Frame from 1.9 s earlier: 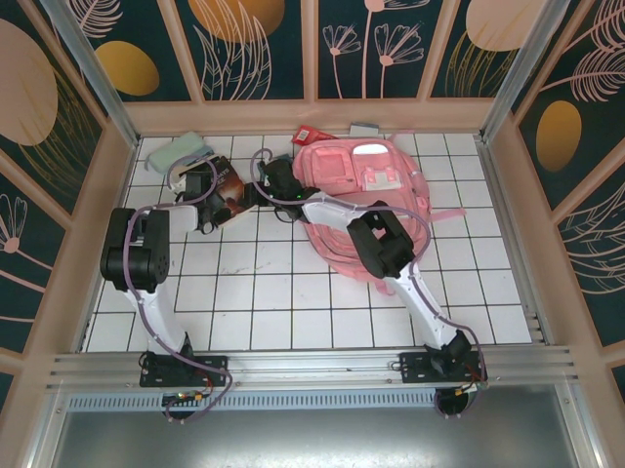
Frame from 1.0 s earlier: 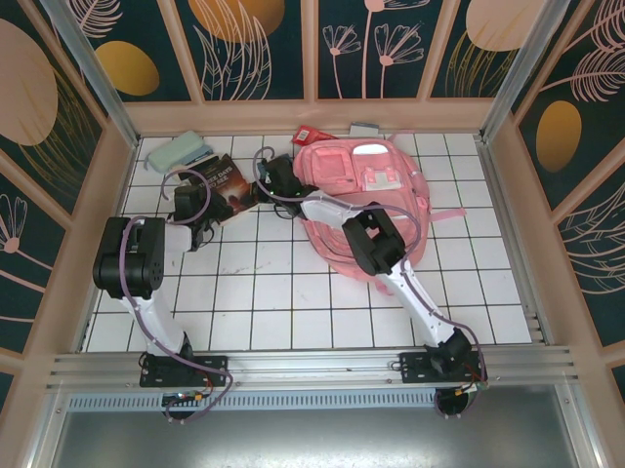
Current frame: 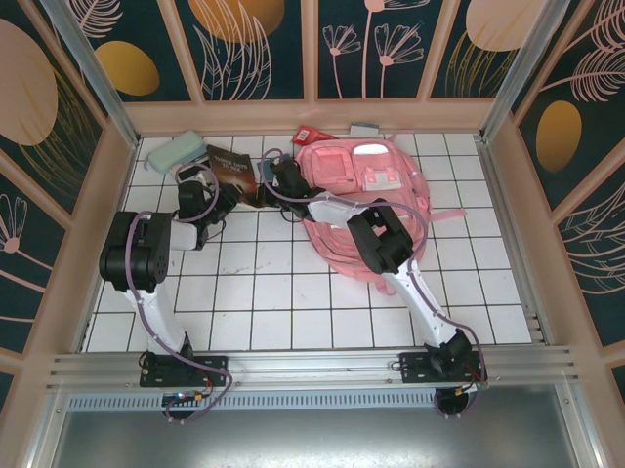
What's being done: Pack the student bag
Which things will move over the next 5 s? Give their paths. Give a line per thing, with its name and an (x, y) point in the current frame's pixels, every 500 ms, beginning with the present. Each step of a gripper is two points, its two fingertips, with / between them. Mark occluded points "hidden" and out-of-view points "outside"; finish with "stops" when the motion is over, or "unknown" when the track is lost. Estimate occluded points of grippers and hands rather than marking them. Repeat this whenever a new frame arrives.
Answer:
dark paperback book: (235, 177) (247, 172) (275, 155) (313, 163) (370, 182) (426, 202) (450, 216) (453, 224) (437, 227) (421, 230) (405, 214)
robot's left gripper: (236, 193)/(239, 190) (240, 188)/(241, 186) (269, 179)/(270, 178) (292, 185)/(293, 184) (301, 175)/(311, 174) (337, 194)/(349, 199) (371, 224)/(382, 237) (375, 234)/(376, 235) (377, 206)/(378, 207) (379, 184)/(380, 185) (383, 178)/(384, 178)
robot's right gripper: (259, 194)/(260, 194) (261, 186)/(273, 188) (290, 167)/(304, 172) (307, 164)/(309, 165) (348, 171)/(351, 173) (422, 201)/(425, 203) (457, 224)/(459, 227) (452, 228)/(454, 231) (459, 232)/(462, 235) (422, 233)/(423, 235) (400, 210)/(401, 213)

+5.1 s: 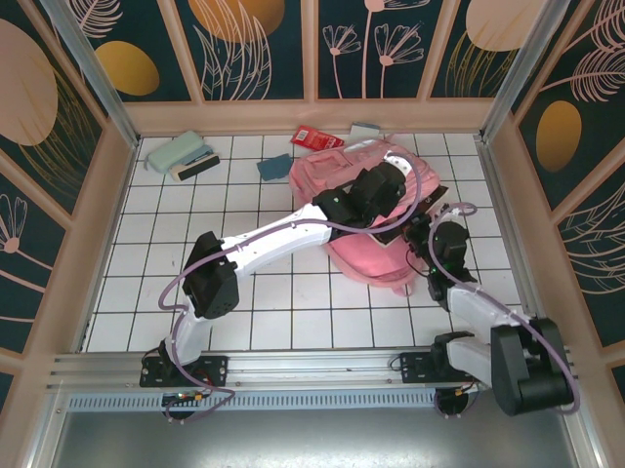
pink backpack: (364, 210) (368, 209) (367, 209) (366, 211) (365, 212) (364, 212) (359, 218) (352, 224) stops
robot's left gripper: (384, 177)/(385, 177) (387, 172)/(388, 172) (385, 171)/(386, 171) (386, 173)/(386, 174) (385, 175)/(386, 176) (382, 178)/(383, 179) (372, 189)/(373, 190) (355, 190)/(372, 199) (316, 171)/(351, 182) (242, 159)/(278, 155) (210, 159)/(240, 149)
robot's right gripper: (399, 207)/(400, 209) (388, 183)/(388, 186) (385, 182)/(390, 198) (386, 196)/(387, 198) (384, 197)/(385, 199) (394, 192)/(403, 209) (417, 210)/(433, 225) (400, 209)/(419, 222) (400, 207)/(422, 220) (411, 203)/(434, 215) (382, 200)/(405, 207)

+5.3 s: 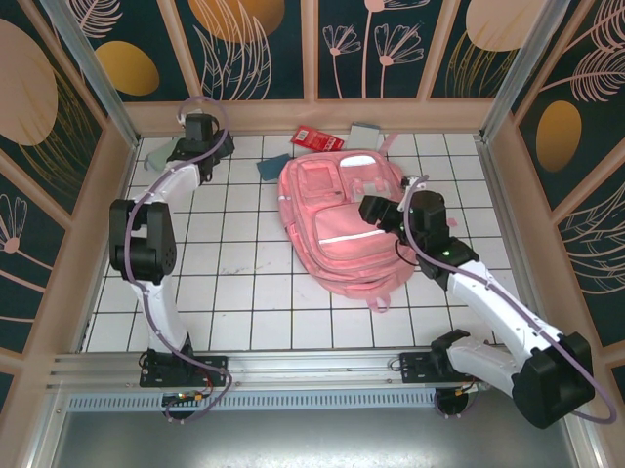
black, cream and blue stapler: hidden (193, 164) (196, 165) (210, 176) (213, 178) (213, 178) (214, 178) (216, 178) (225, 184) (253, 192) (267, 191)
robot's left gripper: (194, 148)/(221, 139) (185, 142)/(212, 135) (183, 157)/(208, 149) (196, 171)/(217, 159) (213, 159)/(228, 155) (213, 169)/(223, 169) (214, 168)/(222, 168) (216, 166)/(219, 166) (224, 162)/(227, 162) (256, 173)/(258, 172) (267, 170)/(270, 170)
robot's right gripper: (365, 200)/(387, 205) (356, 203)/(378, 208) (352, 204)/(374, 209) (353, 201)/(374, 206) (354, 204)/(375, 208) (354, 204)/(375, 208) (354, 204)/(375, 208) (355, 205)/(376, 210) (381, 225)/(401, 234) (397, 246)/(412, 257) (396, 244)/(409, 255)

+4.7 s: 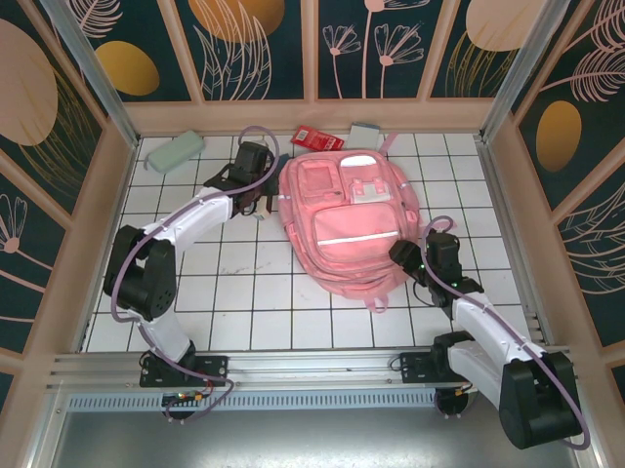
pink backpack: (349, 223) (349, 223) (348, 222) (345, 218) (339, 211) stops
black, cream and blue stapler: (264, 196) (266, 193) (269, 199) (280, 210) (293, 230) hidden hidden hidden hidden hidden (330, 249)
robot's left gripper: (264, 177)/(267, 177) (267, 174)/(269, 174) (269, 178)/(272, 178) (285, 185)/(288, 185) (299, 207)/(302, 208) (316, 243)/(318, 244) (335, 246)/(337, 247) (347, 229)/(348, 231) (344, 224)/(345, 226) (337, 217)/(346, 229) (315, 194)/(332, 205)
robot's right gripper: (394, 248)/(408, 258) (393, 245)/(404, 254) (382, 243)/(391, 250) (382, 237)/(383, 237) (375, 199)/(375, 199) (367, 176)/(367, 176) (363, 171)/(363, 171) (363, 178)/(363, 178) (364, 181)/(364, 181) (364, 180)/(364, 180) (371, 203)/(371, 203)

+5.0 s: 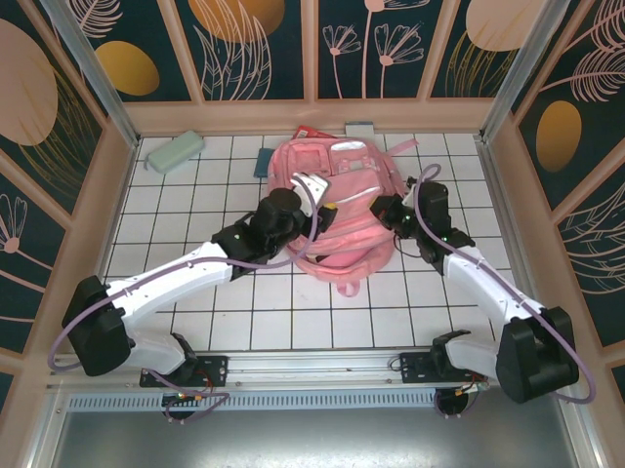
black, cream and blue stapler: (330, 249) (337, 257) (338, 258) (338, 258) (338, 258) (337, 257) (336, 255) (334, 250) (334, 250) hidden hidden
small blue wallet: (268, 164) (268, 164) (268, 164) (268, 164) (266, 163) (257, 159) (260, 164) (306, 203) (340, 241) (353, 243) (362, 247)
robot's left gripper: (314, 193)/(331, 204) (259, 167)/(277, 167) (237, 162)/(251, 157) (252, 165)/(264, 160) (267, 163)/(267, 163) (253, 165)/(254, 165) (247, 162)/(248, 161) (296, 203)/(297, 203) (331, 240)/(331, 240) (346, 236)/(347, 237) (353, 234)/(358, 237)
robot's right gripper: (372, 203)/(372, 204) (379, 215)/(379, 215) (378, 215)/(378, 215) (377, 212)/(377, 212) (377, 213)/(377, 213) (377, 212)/(377, 212) (371, 192)/(371, 192) (369, 183)/(369, 183) stops

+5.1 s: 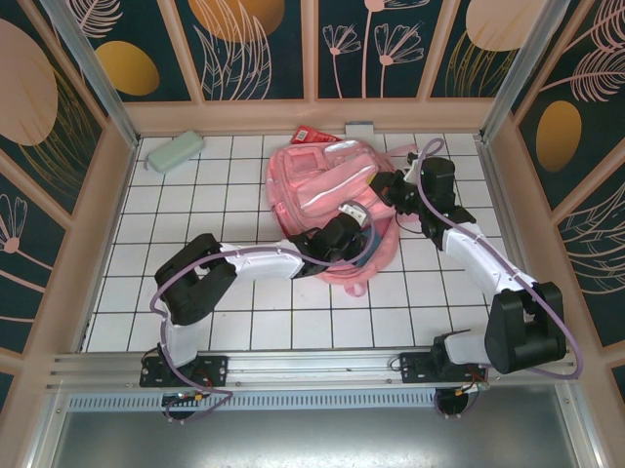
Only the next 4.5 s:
small blue wallet: (363, 248) (361, 249) (360, 255) (359, 261) (358, 267) hidden hidden hidden hidden hidden
mint green pencil case: (176, 152) (176, 152) (176, 152) (176, 152) (176, 152) (176, 152) (176, 152) (178, 153) (188, 175) (193, 188)
robot's left gripper: (352, 233)/(360, 237) (344, 229)/(357, 235) (318, 215)/(336, 220) (252, 180)/(279, 177) (202, 163)/(232, 148) (170, 140)/(195, 120) (156, 134)/(178, 114) (156, 142)/(173, 121) (165, 163)/(178, 140) (182, 186)/(199, 163)
robot's right gripper: (369, 180)/(369, 180) (368, 182)/(368, 182) (368, 192)/(368, 192) (367, 215)/(367, 215) (365, 222)/(365, 222) stops

